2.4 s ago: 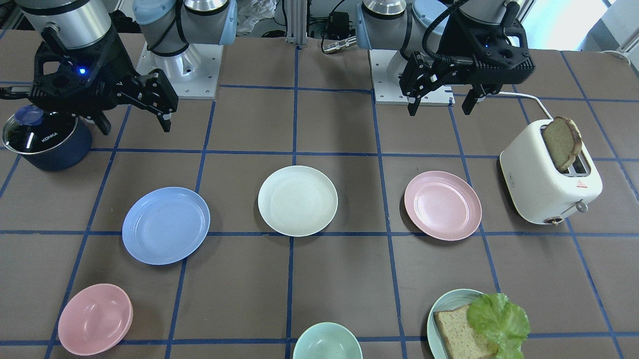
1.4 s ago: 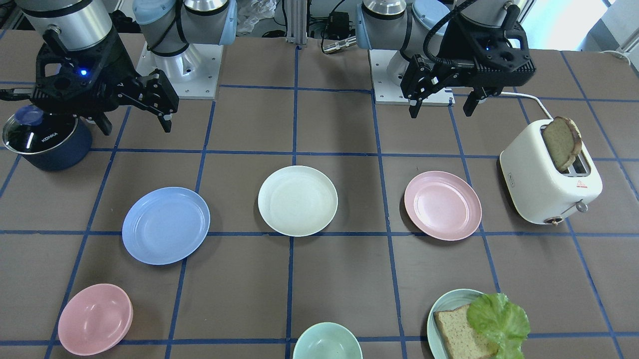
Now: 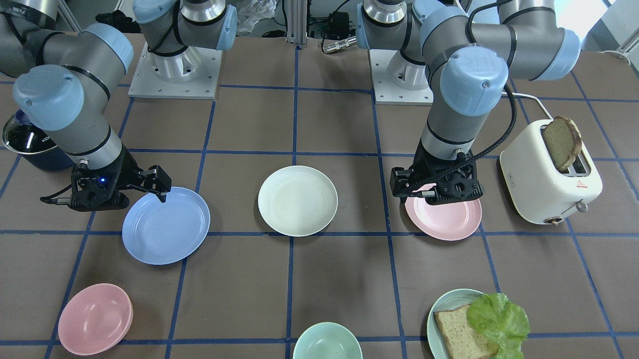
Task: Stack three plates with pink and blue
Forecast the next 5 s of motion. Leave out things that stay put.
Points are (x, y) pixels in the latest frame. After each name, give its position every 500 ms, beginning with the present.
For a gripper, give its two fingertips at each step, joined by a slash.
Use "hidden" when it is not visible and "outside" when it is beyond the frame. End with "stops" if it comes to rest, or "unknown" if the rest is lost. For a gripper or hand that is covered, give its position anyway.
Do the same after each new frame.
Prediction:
pink plate: (442, 205) (442, 205) (442, 205) (442, 205) (442, 205) (442, 205) (442, 205) (446, 208) (455, 214) (464, 221) (457, 234)
robot's left gripper: (437, 194)/(403, 199) (425, 202)/(398, 209) (416, 201)/(397, 208) (419, 202)/(401, 210) (419, 210)/(402, 218) (419, 216)/(402, 223) (415, 219)/(404, 224) (413, 220)/(405, 223) (413, 222)/(411, 223) (427, 227)/(425, 228) (418, 236)/(417, 236)
robot's right gripper: (163, 200)/(122, 203) (145, 214)/(105, 218) (148, 223)/(110, 227) (141, 227)/(116, 230) (131, 230)/(124, 231) (114, 227)/(114, 227) (111, 225)/(111, 225) (136, 220)/(126, 221) (142, 222)/(125, 224) (136, 223)/(130, 224) (131, 227)/(121, 228)

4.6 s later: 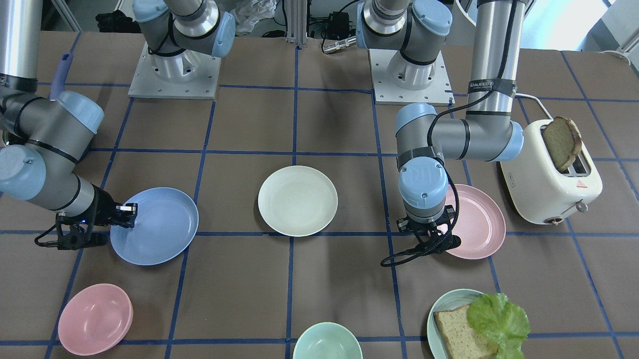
blue plate: (155, 226) (155, 226) (150, 227) (146, 228) (144, 228) (146, 228) (148, 228) (144, 228) (141, 226) stops
pink plate: (465, 221) (455, 236) (428, 243) (399, 250) (375, 249) (358, 238) (341, 226) (328, 205) (316, 197) (306, 193) (301, 195)
robot's left gripper: (427, 228)/(426, 229) (415, 237)/(414, 237) (374, 243)/(372, 243) (343, 243)/(342, 243) (335, 240)/(334, 240) (315, 236)/(313, 236) (301, 216)/(300, 216) (292, 195)/(290, 195) (278, 190)/(277, 190) (268, 189)/(266, 189) (261, 194)/(259, 194)
robot's right gripper: (135, 224)/(130, 224) (129, 228)/(120, 229) (123, 230)/(113, 232) (119, 231)/(107, 232) (110, 235)/(96, 237) (111, 234)/(98, 236) (113, 231)/(108, 232) (107, 231)/(105, 231) (96, 228)/(94, 228) stops

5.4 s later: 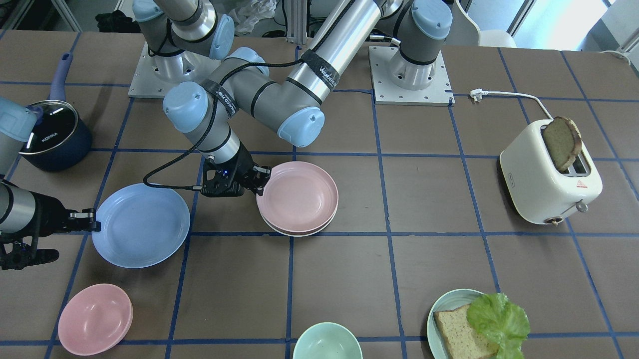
blue plate: (141, 225) (143, 225) (145, 225) (173, 221) (227, 213) (280, 204) (290, 202) (299, 200) stops
robot's left gripper: (261, 194)/(260, 194) (267, 193)/(264, 193) (273, 193)/(244, 194) (287, 189)/(248, 191) (332, 188)/(285, 188) (377, 187)/(326, 185) (416, 186)/(361, 183) (451, 176)/(394, 171) (463, 134)/(405, 127) (465, 99)/(415, 94) (466, 92)/(417, 87)
robot's right gripper: (100, 227)/(99, 228) (101, 227)/(100, 227) (104, 227)/(102, 228) (117, 224)/(115, 225) (170, 211)/(168, 212) (240, 200)/(238, 201) (259, 195)/(257, 196) (264, 201)/(248, 203) (242, 193)/(198, 196) (206, 148)/(153, 150) (185, 135)/(131, 137)

